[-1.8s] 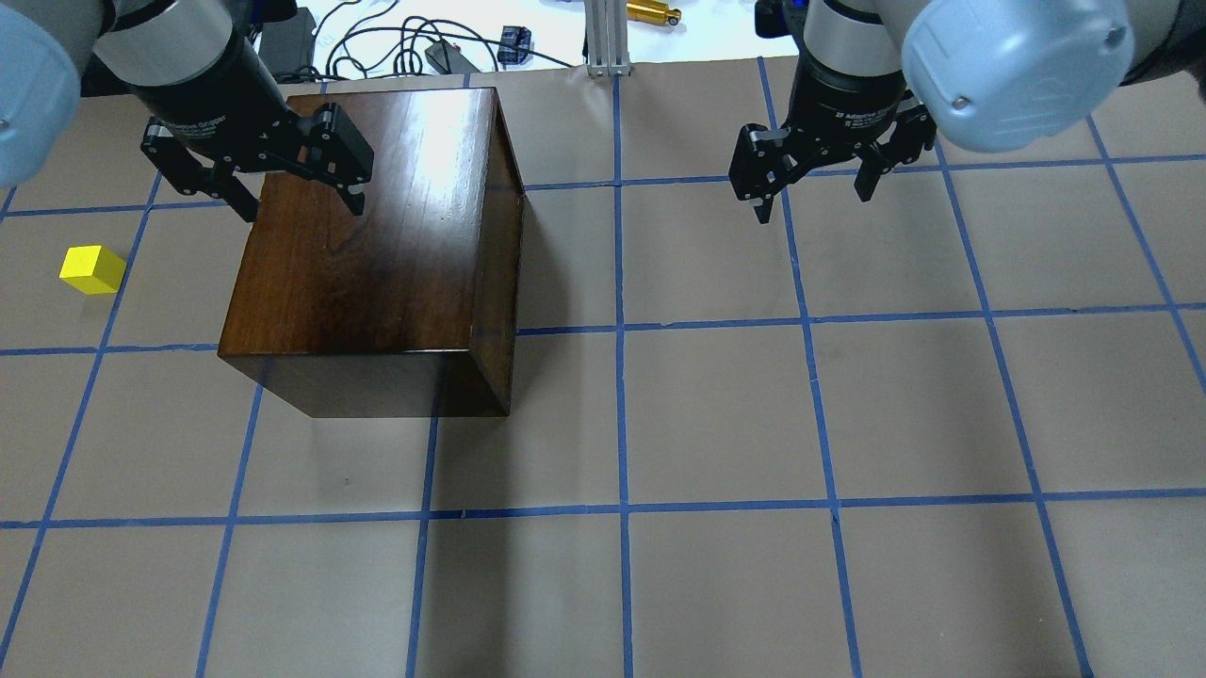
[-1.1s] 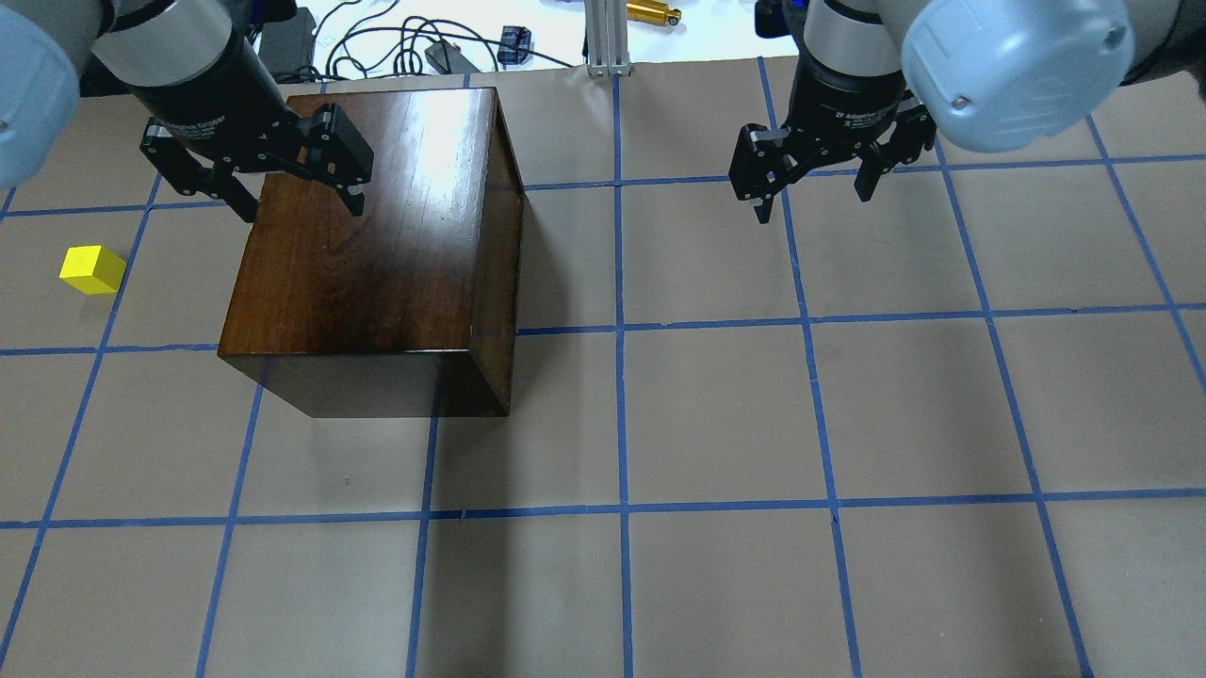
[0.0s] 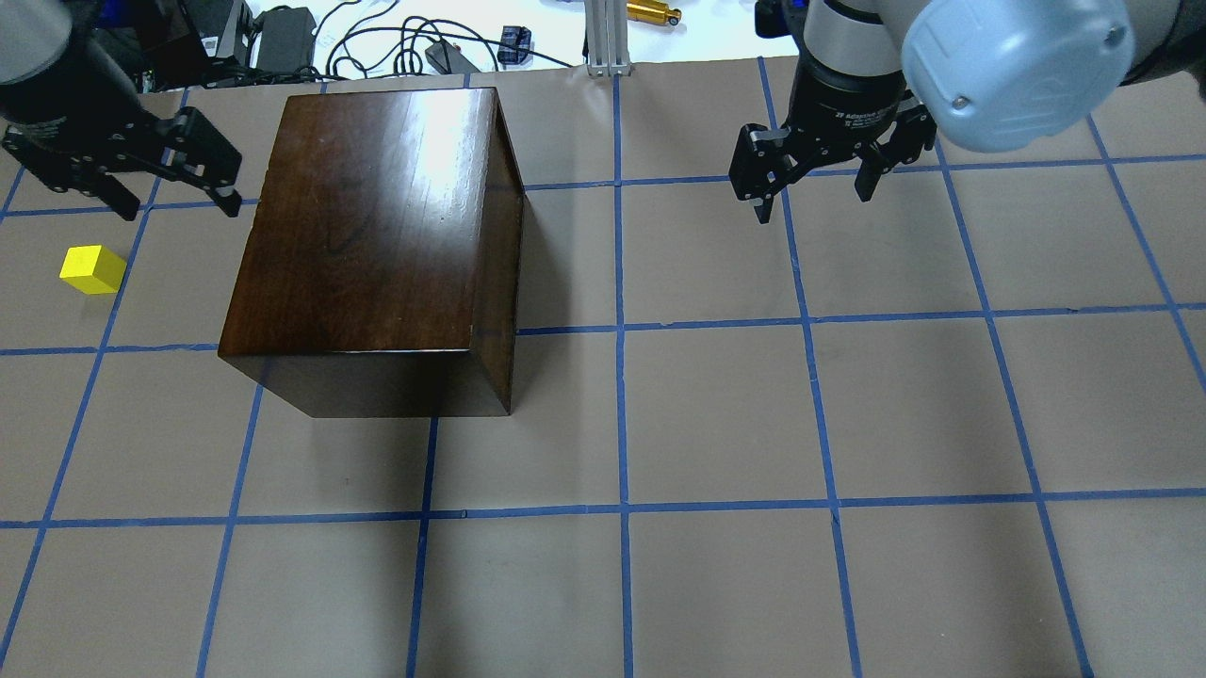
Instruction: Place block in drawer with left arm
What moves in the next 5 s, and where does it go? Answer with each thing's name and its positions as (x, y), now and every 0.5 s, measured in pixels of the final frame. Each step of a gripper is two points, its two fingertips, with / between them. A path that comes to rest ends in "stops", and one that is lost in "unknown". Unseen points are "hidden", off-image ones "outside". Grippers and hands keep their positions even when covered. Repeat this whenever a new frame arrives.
wooden drawer with metal handle: (362, 245) (362, 245) (362, 245) (362, 245) (362, 245) (362, 245) (362, 245) (362, 245) (349, 246) (319, 248) (298, 249)
robot's left gripper: (133, 214)/(228, 211) outside/(52, 251) outside/(19, 264) (13, 282)/(85, 267) (118, 268)/(167, 251) (201, 241)/(237, 221) (231, 247)/(265, 228) (244, 257)/(277, 238) (227, 261)/(262, 242) (176, 274)/(210, 252) (140, 287)/(176, 265)

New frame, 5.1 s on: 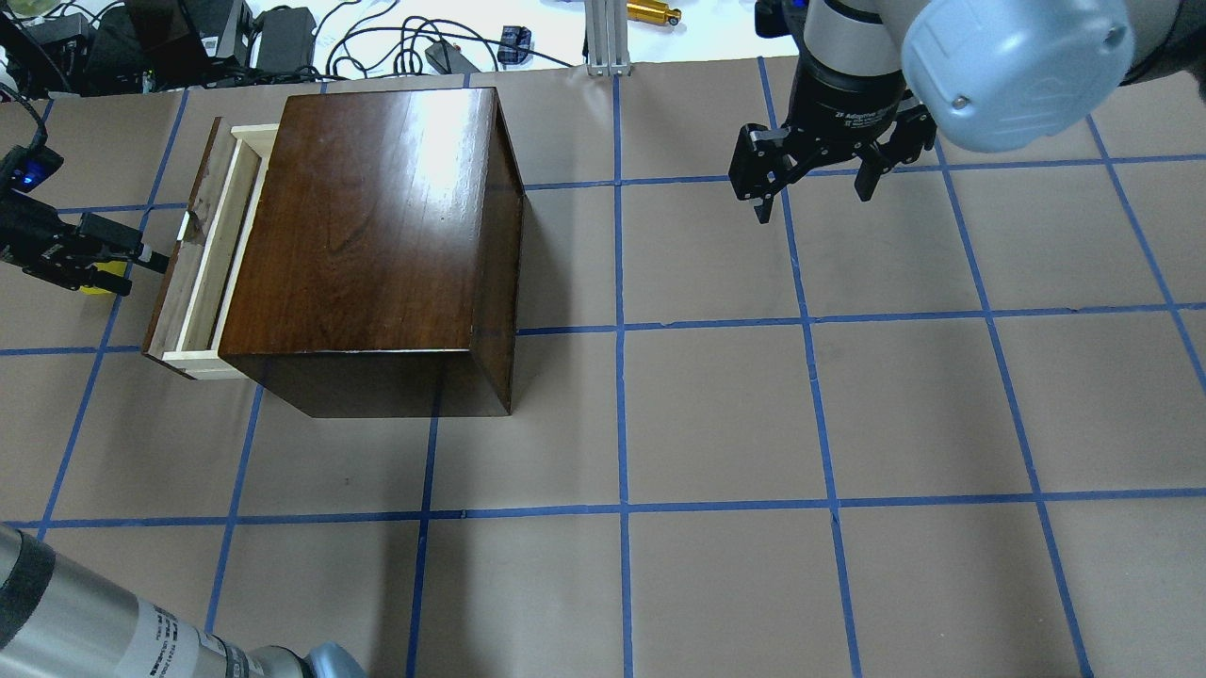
robot's left gripper: (134, 289)/(170, 269) (119, 287)/(157, 267) (30, 265)/(83, 253) outside/(40, 216) outside/(58, 172) (74, 163)/(163, 155) (230, 187)/(323, 188) (249, 193)/(343, 199) (147, 195)/(235, 201) outside/(38, 246) outside

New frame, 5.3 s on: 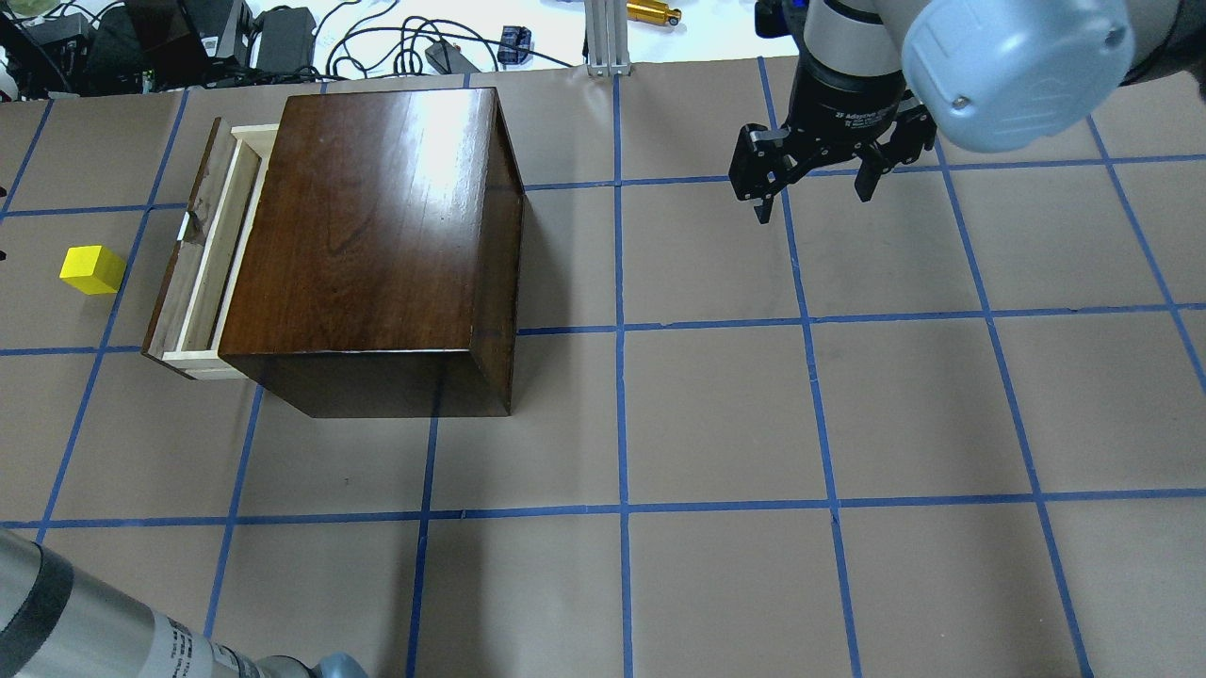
robot's left gripper: outside (42, 213)/(30, 272) (61, 231)/(50, 287) (78, 237)/(69, 292) (96, 244)/(88, 297) (110, 252)/(103, 304) (110, 252)/(103, 304) (111, 262)/(107, 295) stops

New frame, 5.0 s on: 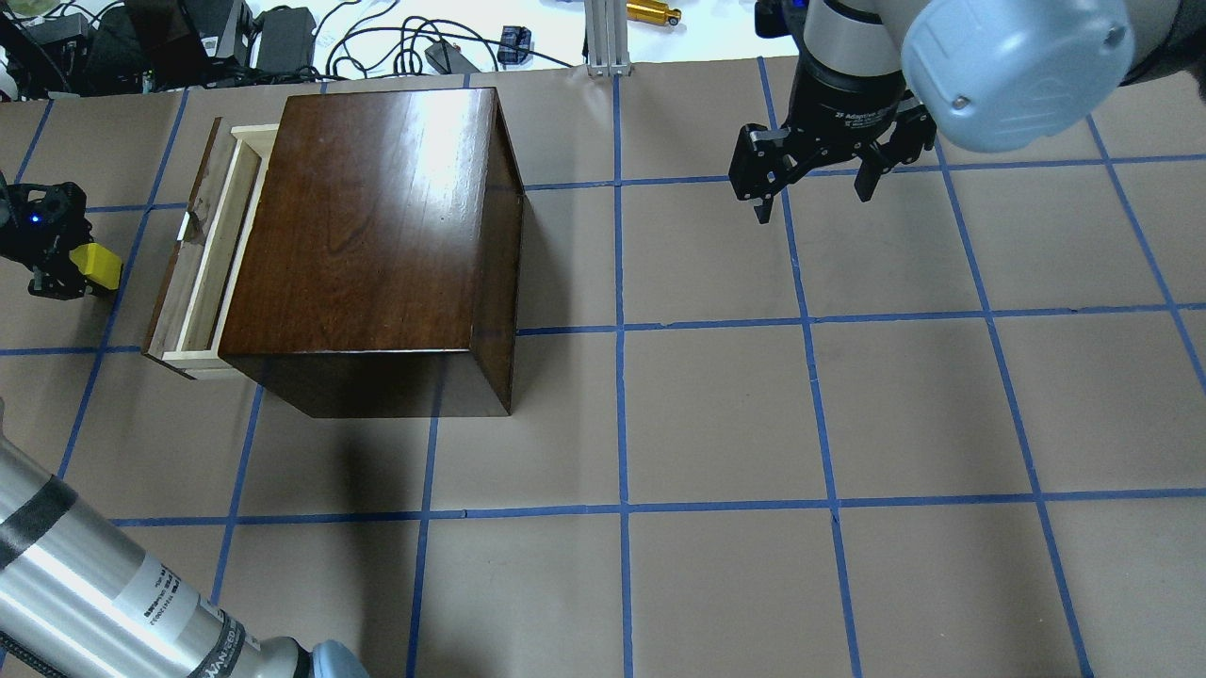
yellow block: (94, 267) (75, 251) (59, 219) (104, 182) (183, 174) (224, 187) (234, 197) (240, 207) (245, 217) stops
robot's left gripper: (110, 262)/(106, 293) (101, 253)/(97, 284) (73, 214)/(66, 249) (120, 171)/(112, 209) (204, 171)/(195, 209) (249, 191)/(239, 227) (249, 194)/(240, 230) (228, 174)/(211, 237) (182, 162)/(173, 232) (131, 178)/(167, 239) (181, 193)/(271, 207)

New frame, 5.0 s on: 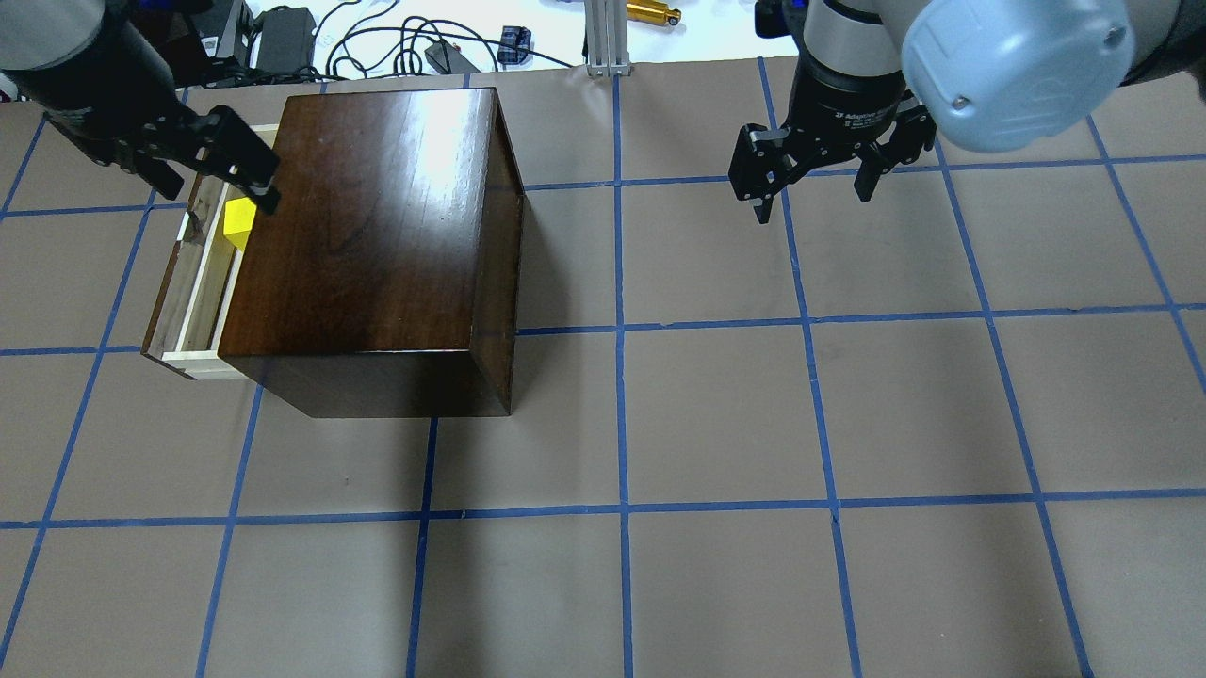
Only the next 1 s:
robot's left gripper: (178, 192)/(267, 207) (291, 212)/(389, 206) (307, 216)/(405, 211)

